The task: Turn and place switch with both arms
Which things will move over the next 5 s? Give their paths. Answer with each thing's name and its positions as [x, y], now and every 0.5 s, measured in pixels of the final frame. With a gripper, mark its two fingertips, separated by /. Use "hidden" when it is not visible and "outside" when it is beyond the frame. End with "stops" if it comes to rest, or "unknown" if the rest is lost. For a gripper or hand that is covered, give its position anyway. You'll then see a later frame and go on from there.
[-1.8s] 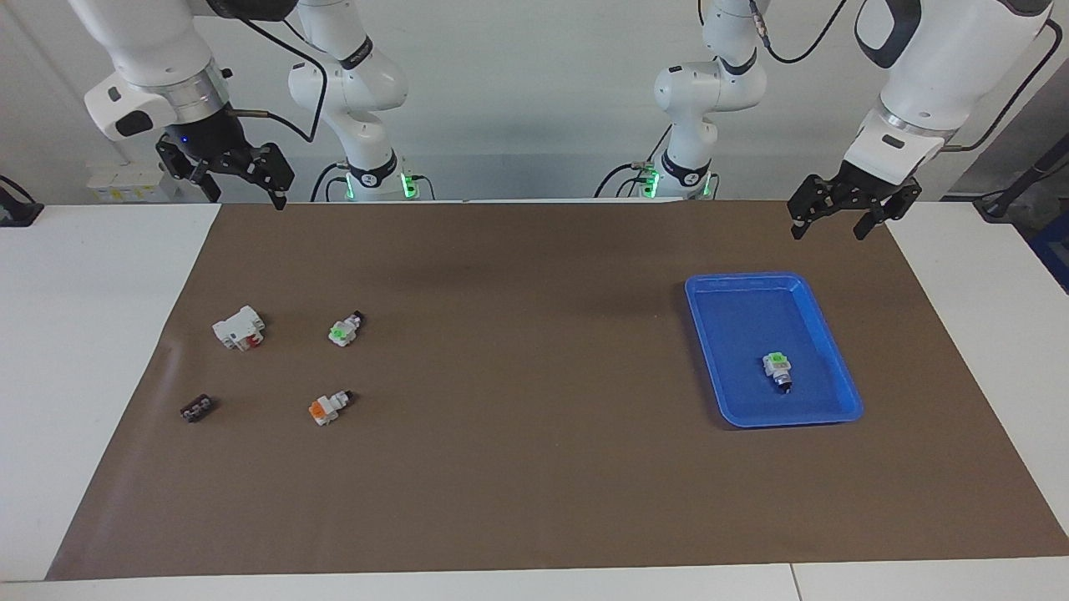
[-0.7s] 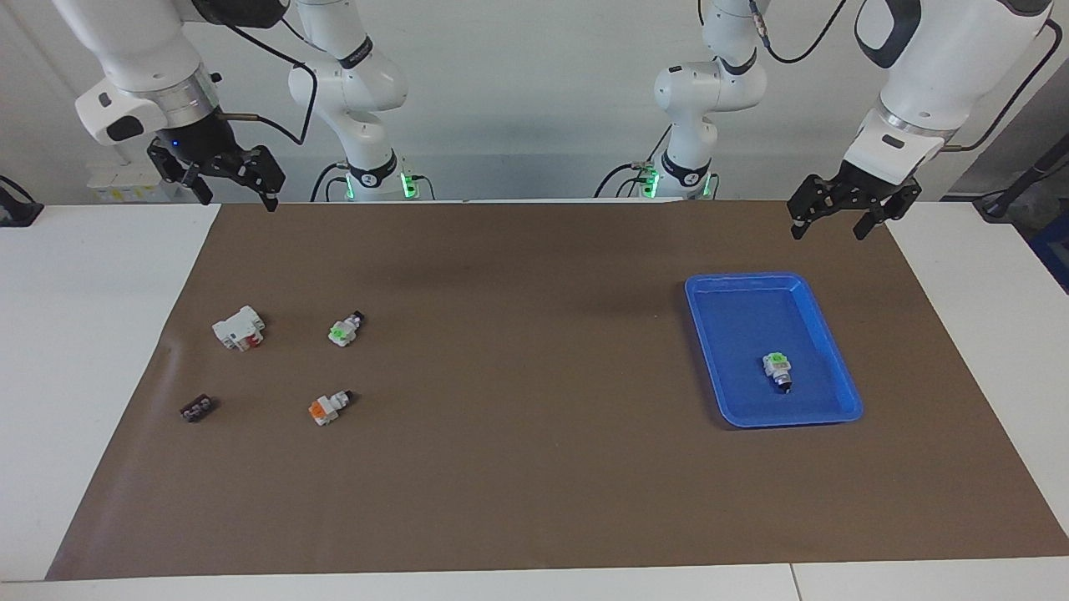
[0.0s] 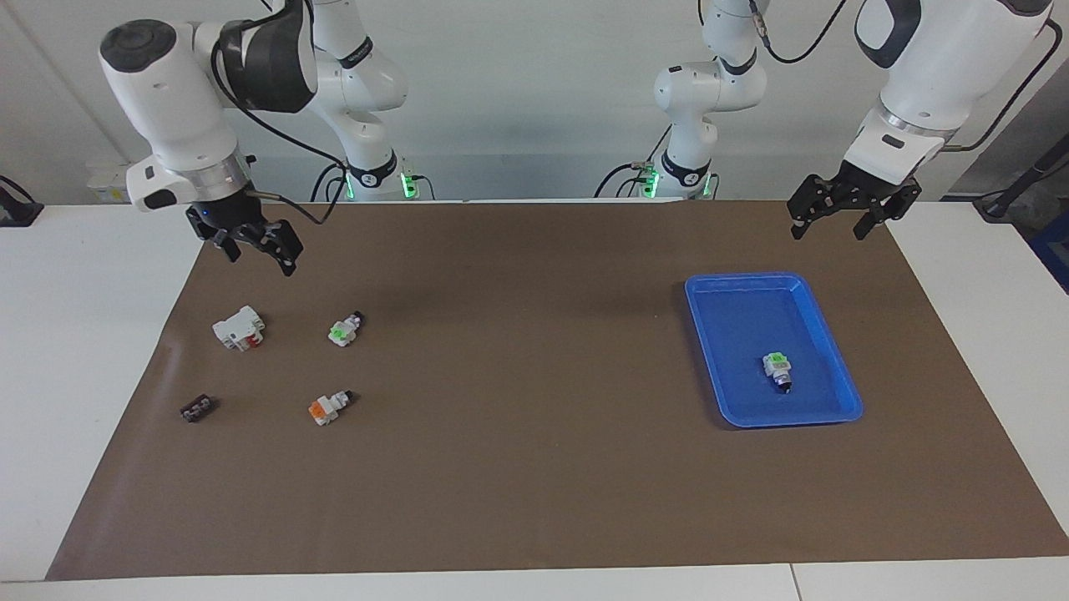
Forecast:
green and white rotary switch: [346, 329] [346, 329] [346, 329] [344, 329] [342, 328] [355, 300] [405, 239] [505, 216] [578, 215] [605, 224] [612, 233]
robot's right gripper: [238, 259]/[289, 273] [310, 314]/[345, 337] [330, 321]/[362, 343] [331, 320]/[361, 340] [330, 330]/[343, 339] [358, 308]/[368, 320] [401, 232]/[406, 248] [515, 211]/[515, 229] [586, 209]/[589, 225] [614, 223]/[617, 240] [616, 227]/[619, 244]

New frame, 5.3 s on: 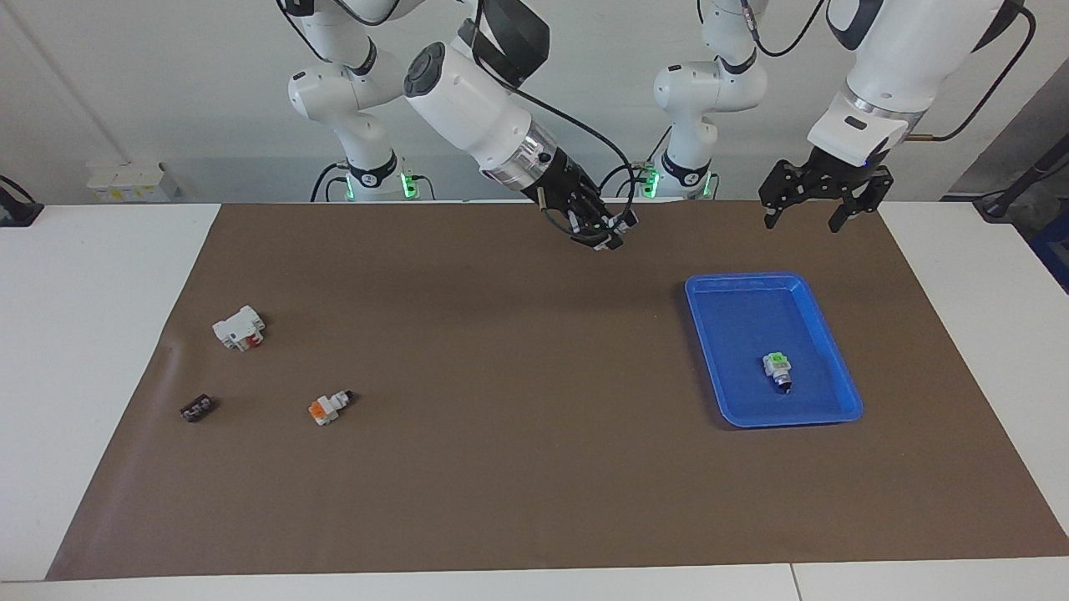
robot's left gripper: [772, 223]/[831, 226] [697, 231]/[743, 235] [665, 224]/[686, 228] [662, 230]/[674, 234] [638, 227]/[650, 231] [625, 224]/[633, 226] [622, 224]/[625, 225] [622, 224]/[625, 225] [620, 223]/[624, 226] [619, 220]/[623, 225] [618, 215]/[622, 220]

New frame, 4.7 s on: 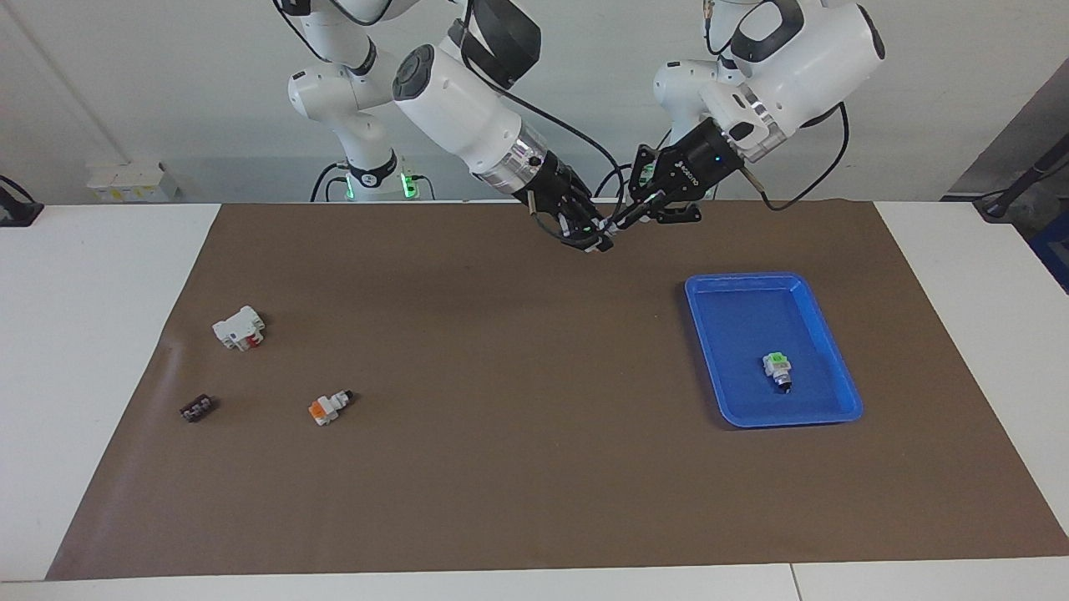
green and white rotary switch: [601, 237] [598, 232] [595, 229] [597, 216] [644, 245] [739, 275] [775, 302] [786, 316] [793, 316] stops
robot's left gripper: [619, 218]/[623, 223] [617, 213]/[620, 218] [614, 210]/[617, 215] [605, 204]/[609, 209] [650, 232]/[654, 236] [759, 261]/[764, 264] [783, 296]/[788, 298] [804, 304]/[809, 306] [809, 301]/[846, 311] [756, 301]/[795, 308] [740, 243]/[784, 250]
robot's right gripper: [606, 229]/[608, 247] [604, 224]/[607, 242] [601, 222]/[604, 240] [597, 213]/[604, 247] [579, 205]/[600, 231] [482, 243]/[524, 257] [352, 274]/[408, 278] [251, 244]/[311, 246] [203, 200]/[267, 204] [208, 206]/[272, 210] [216, 214]/[279, 218]

